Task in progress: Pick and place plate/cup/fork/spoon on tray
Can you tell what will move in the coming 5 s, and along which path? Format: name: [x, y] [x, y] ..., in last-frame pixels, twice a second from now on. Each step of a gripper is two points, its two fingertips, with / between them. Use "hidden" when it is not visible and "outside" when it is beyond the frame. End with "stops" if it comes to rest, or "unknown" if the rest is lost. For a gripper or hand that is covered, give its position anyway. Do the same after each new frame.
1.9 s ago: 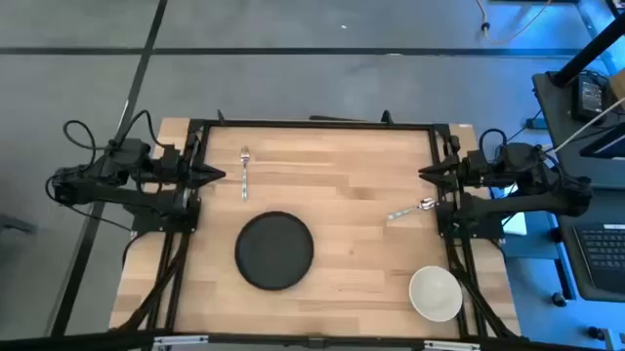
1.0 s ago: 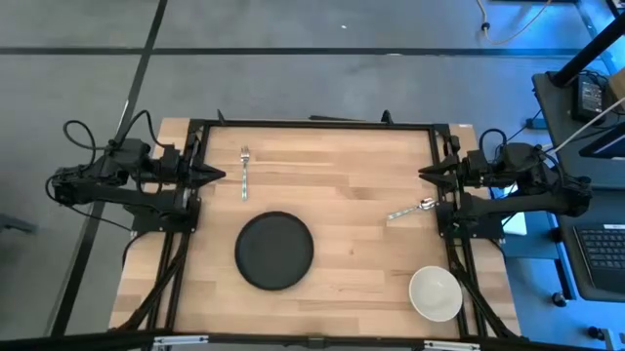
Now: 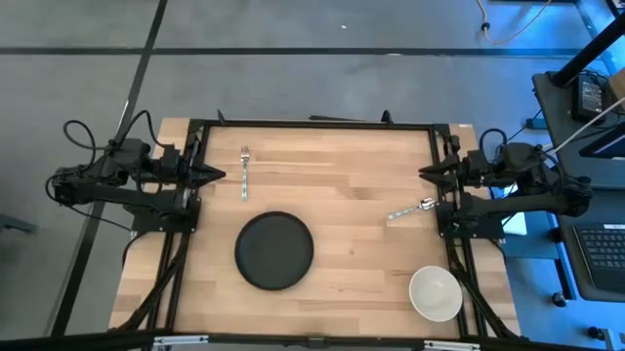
robot's left gripper: [227, 175]/[227, 175] [227, 173]/[227, 173] [227, 157]/[227, 157] [224, 147]/[224, 147] [220, 150]/[220, 150] [230, 179]/[230, 179] [245, 212]/[245, 212] [244, 222]/[244, 222] [247, 215]/[247, 215] [245, 215]/[249, 218] [246, 225]/[250, 228]
robot's right gripper: [420, 175]/[419, 171] [424, 168]/[423, 164] [421, 154]/[419, 152] [342, 191]/[341, 188] [332, 185]/[332, 182] [329, 189]/[329, 186] [346, 172]/[347, 169] [347, 172]/[347, 169] [347, 172]/[348, 169] [350, 174]/[350, 171] [352, 176]/[353, 173]

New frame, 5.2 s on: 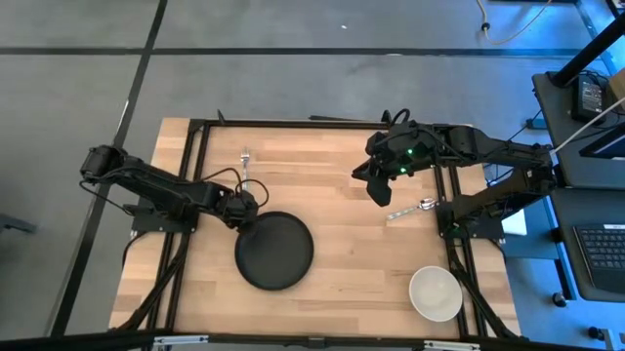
black round plate: [274, 251] [282, 244] [292, 237] [302, 231] [311, 225] stops
robot's left gripper: [247, 226]/[251, 229] [253, 223]/[253, 223] [266, 202]/[266, 202] [275, 209]/[275, 209] [280, 208]/[280, 208] [281, 204]/[282, 205] [282, 202]/[284, 203] [282, 192]/[284, 192] stops
robot's right gripper: [352, 176]/[353, 173] [352, 176]/[353, 173] [352, 176]/[353, 173] [352, 174]/[353, 171] [352, 175]/[353, 171] [352, 175]/[353, 171] [352, 174]/[353, 171] [386, 192]/[387, 189] [421, 239]/[423, 232] [430, 260]/[430, 253] [429, 266]/[429, 259]

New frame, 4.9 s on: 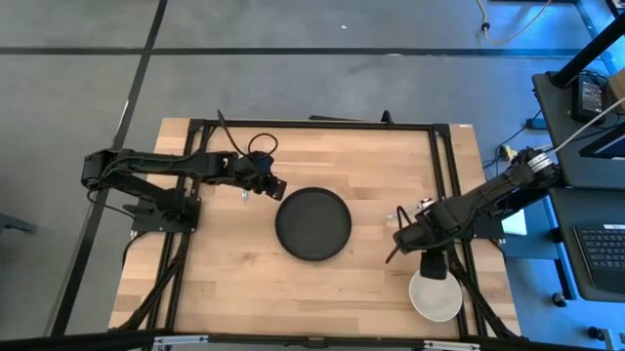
white bowl: [436, 293] [436, 293] [436, 293] [436, 293] [436, 293] [436, 296] [429, 296] [421, 293] [406, 277] [376, 250] [347, 223]
robot's left gripper: [282, 187]/[284, 188] [282, 187]/[284, 188] [282, 187]/[284, 188] [282, 187]/[284, 188] [282, 187]/[284, 188] [281, 187]/[284, 188] [281, 187]/[284, 188] [282, 187]/[284, 188] [282, 187]/[284, 188] [275, 175]/[277, 176] [266, 164]/[267, 165]
robot's right gripper: [432, 264]/[432, 256] [430, 270]/[430, 263] [428, 271]/[428, 264] [427, 270]/[427, 262] [426, 273]/[426, 265] [425, 275]/[425, 268] [425, 271]/[425, 267] [423, 274]/[423, 273] [407, 250]/[407, 250] [386, 223]/[386, 223] [354, 200]/[355, 200]

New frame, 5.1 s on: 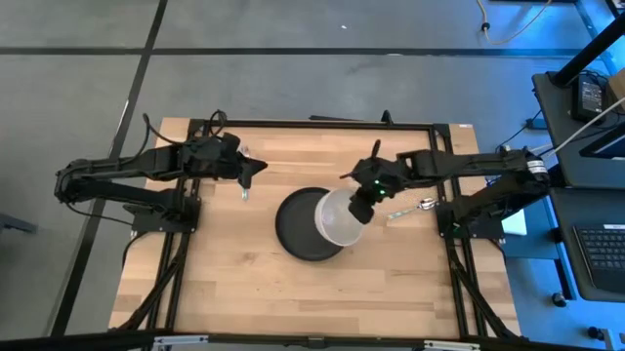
white bowl: [341, 217] [329, 213] [323, 208] [322, 212] [315, 215] [317, 218] [317, 220] [315, 220] [314, 221] [313, 221] [309, 221]
robot's left gripper: [266, 164]/[267, 165] [263, 160]/[264, 161] [253, 153]/[254, 155] stops
robot's right gripper: [350, 200]/[351, 199] [342, 199]/[342, 199] [337, 198]/[337, 198] [338, 205]/[339, 204] [330, 209]/[331, 208] [333, 212]/[333, 211] [330, 212]/[331, 212] [330, 213]/[331, 212] [329, 213]/[332, 212] [328, 212]/[331, 210] [326, 203]/[329, 202]

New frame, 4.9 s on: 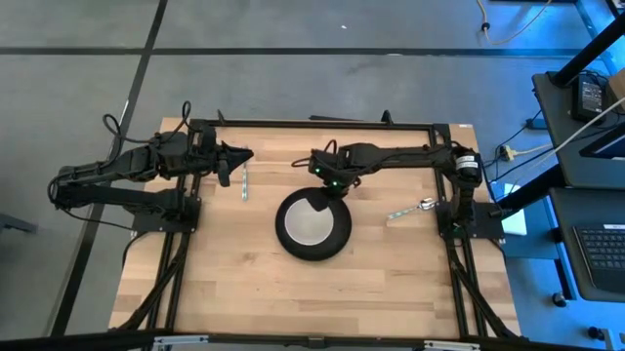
robot's left gripper: [252, 152]/[253, 154] [252, 152]/[253, 154] [252, 152]/[253, 154] [252, 153]/[253, 155] [252, 153]/[253, 155] [252, 153]/[253, 155] [248, 158]/[250, 159] [239, 165]/[241, 165] [242, 176]/[245, 176] stops
robot's right gripper: [323, 204]/[326, 203] [319, 205]/[322, 203] [317, 215]/[317, 214] [323, 217]/[323, 217] [331, 219]/[331, 219] [312, 210]/[312, 210] [300, 183]/[300, 182] [328, 174]/[328, 173] [331, 175]/[331, 174] stops

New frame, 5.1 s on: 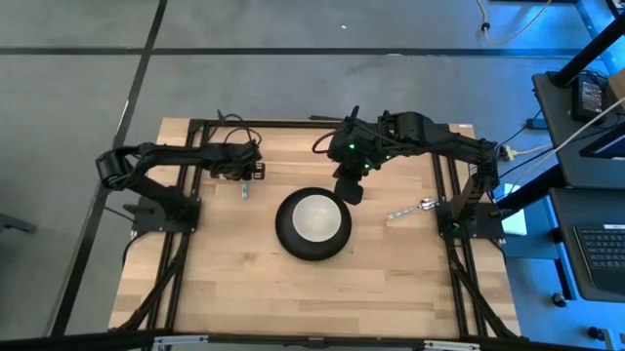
metal fork with patterned handle: [244, 174] [247, 176] [249, 178] [253, 189] [257, 212] [260, 218] stops
robot's left gripper: [244, 174]/[248, 175] [244, 176]/[248, 176] [250, 179]/[250, 179] [256, 191]/[257, 191] [257, 216]/[259, 216] [260, 225]/[261, 225] [261, 221]/[262, 221] [263, 222]/[264, 222] stops

